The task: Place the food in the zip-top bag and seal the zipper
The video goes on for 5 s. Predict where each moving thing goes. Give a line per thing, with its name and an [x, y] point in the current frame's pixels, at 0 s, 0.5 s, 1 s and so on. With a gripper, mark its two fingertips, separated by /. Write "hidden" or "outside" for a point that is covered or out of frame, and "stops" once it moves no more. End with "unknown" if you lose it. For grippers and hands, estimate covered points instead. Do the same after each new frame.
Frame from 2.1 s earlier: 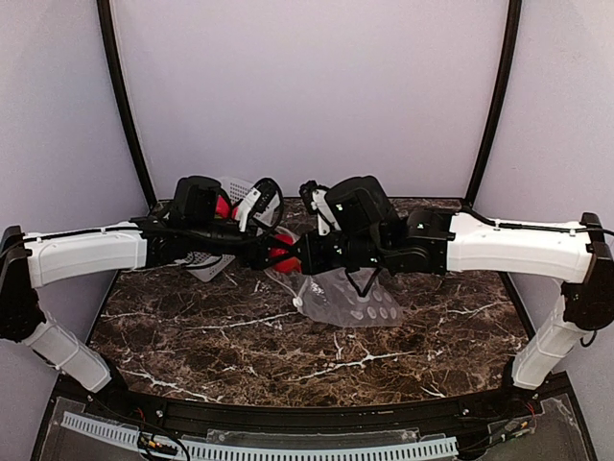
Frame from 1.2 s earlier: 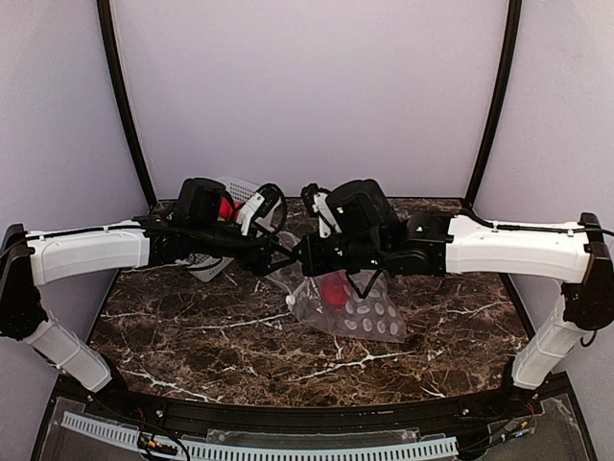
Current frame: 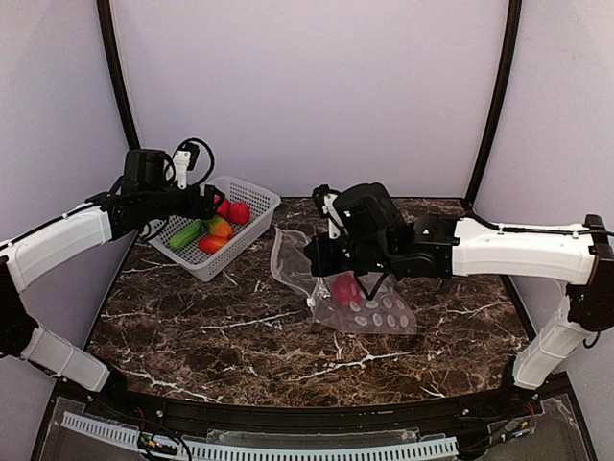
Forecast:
red round fruit: [346, 289] [351, 290] [353, 290] [354, 292] [355, 293] [355, 294] [355, 294] [355, 293] [356, 291] [358, 289] [366, 290]
red-orange mango: [213, 244] [213, 244] [213, 244] [214, 243] [214, 240] [212, 241] [213, 238] [226, 213] [241, 186] [269, 235] [282, 266]
robot's left gripper: [194, 192]/[225, 198] [194, 221]/[218, 220] [197, 246]/[222, 240] [207, 250]/[230, 241] [212, 247]/[234, 239] [211, 243]/[227, 239] [209, 241]/[225, 238] [200, 212]/[216, 209] [233, 181]/[242, 184] [269, 234]/[269, 241] [281, 264]/[281, 270]

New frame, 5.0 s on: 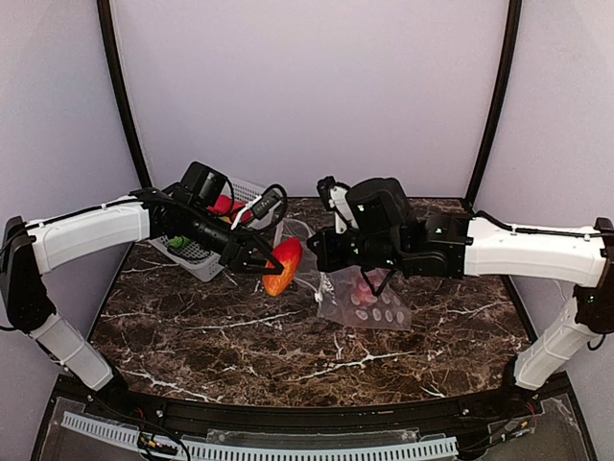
red-orange mango: [282, 266] [284, 266] [282, 258] [292, 263] [348, 308] [373, 314] stops
robot's left gripper: [281, 263]/[280, 269] [283, 266]/[283, 271] [278, 255]/[284, 258] [275, 251]/[284, 254] [273, 248]/[285, 252] [268, 237]/[278, 244] [210, 198]/[230, 201] [182, 216]/[204, 218] [174, 235]/[194, 239] [178, 236]/[194, 240] [182, 244]/[192, 247]
robot's right gripper: [310, 243]/[310, 243] [298, 244]/[298, 244] [290, 258]/[290, 258] [285, 259]/[285, 259] [288, 258]/[288, 258] [290, 257]/[290, 257] [292, 253]/[292, 253] [297, 254]/[297, 254] stops

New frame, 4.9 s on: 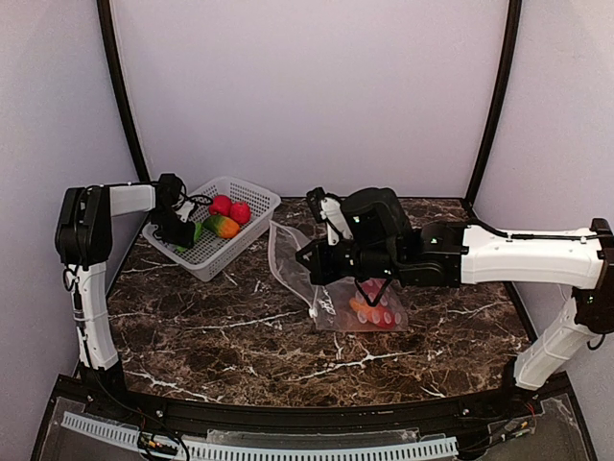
green cucumber: [190, 236] [195, 231] [187, 186] [211, 199] [234, 228] [256, 258] [271, 273] [278, 274] [282, 277] [303, 287] [344, 296]
robot's left gripper: [181, 244]/[192, 247] [187, 238]/[197, 240] [181, 198]/[192, 198] [204, 208]/[213, 211] [231, 254]/[237, 256] [254, 279]/[260, 276] [265, 291]/[273, 288] [272, 284]/[280, 281] [275, 283]/[287, 279] [272, 283]/[289, 279] [267, 277]/[286, 273]
robot's right gripper: [298, 256]/[298, 256] [299, 256]/[299, 256] [300, 256]/[300, 256] [305, 256]/[305, 256] [306, 253]/[306, 253] [304, 255]/[304, 255] [297, 264]/[297, 264] [291, 274]/[291, 274] [289, 278]/[289, 278] [289, 277]/[289, 277] [295, 276]/[295, 276]

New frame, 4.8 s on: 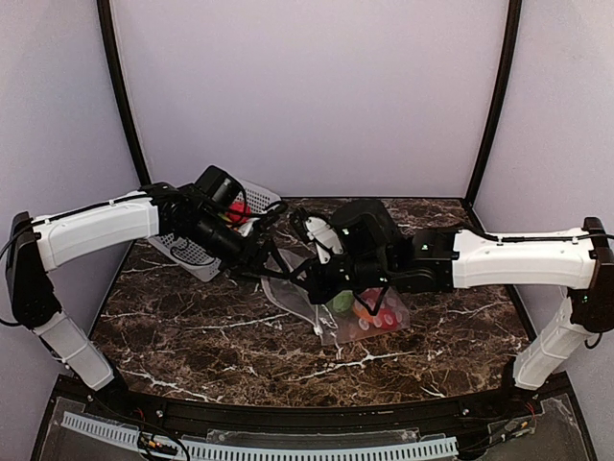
clear zip-top bag: [337, 297] [339, 294] [341, 292] [343, 290] [344, 288] [344, 288] [344, 288] [344, 288] [345, 287] [345, 286] [341, 280]
green-orange papaya: [223, 227] [223, 227] [223, 227] [223, 227] [223, 227] [218, 227] [216, 227] [212, 222] [206, 195] [222, 194] [243, 205]
robot's left gripper: [269, 281]/[288, 276] [245, 241]/[268, 243] [199, 224]/[224, 217] [196, 241]/[218, 228] [205, 234]/[226, 220] [210, 232]/[229, 219] [213, 230]/[228, 219] [212, 229]/[226, 220] [192, 188]/[208, 180] [220, 195]/[235, 197] [242, 201]/[253, 206]
robot's right gripper: [292, 278]/[292, 278] [306, 268]/[306, 268] [309, 266]/[309, 266] [312, 260]/[312, 260] [313, 261]/[313, 261] [313, 261]/[313, 261] [313, 261]/[313, 261] [313, 261]/[313, 261] [314, 261]/[314, 261] [314, 259]/[314, 259] [309, 248]/[309, 248]

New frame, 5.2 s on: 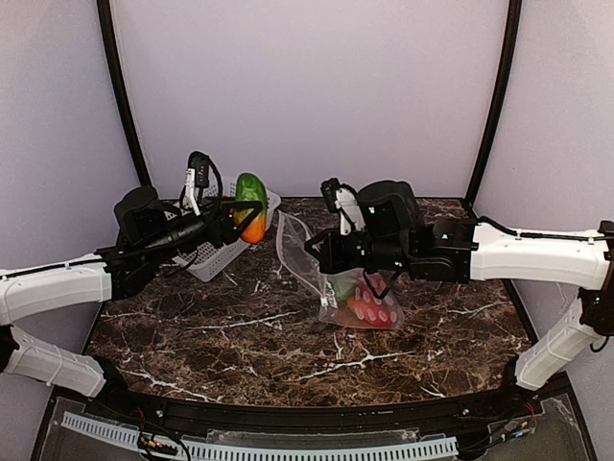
green-orange papaya: [250, 207] [286, 215] [289, 222] [314, 256] [339, 286] [353, 291] stops
robot's left gripper: [249, 202]/[261, 206] [282, 206]/[296, 210] [284, 215]/[300, 220] [291, 230]/[308, 238] [292, 231]/[313, 241] [289, 221]/[312, 232] [259, 174]/[289, 187] [233, 176]/[261, 178] [221, 197]/[248, 196] [208, 199]/[233, 197] [209, 201]/[232, 200]
robot's right gripper: [307, 245]/[307, 245] [307, 241]/[307, 241] [312, 231]/[312, 231] [315, 227]/[315, 227] [316, 224]/[316, 224] [317, 226]/[317, 226] [319, 227]/[319, 227] [323, 225]/[323, 225] [323, 229]/[323, 229] stops

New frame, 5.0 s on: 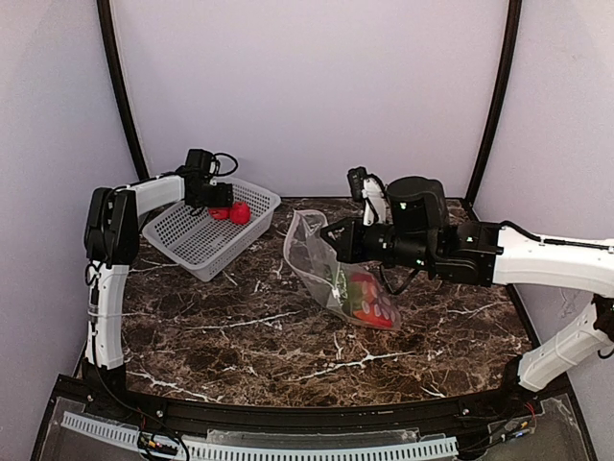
large red round fruit: [220, 206] [222, 206] [224, 206] [224, 206] [224, 206] [225, 199] [227, 188] [271, 224] [292, 238] [308, 248] [311, 257]
robot's left gripper: [209, 201]/[232, 200] [210, 207]/[233, 207] [210, 204]/[234, 204] [213, 207]/[236, 207] [215, 207]/[235, 206] [206, 194]/[227, 192] [207, 190]/[228, 187] [261, 224]/[276, 228] [293, 240]/[312, 245] [299, 250]/[320, 255] [299, 252]/[325, 259]

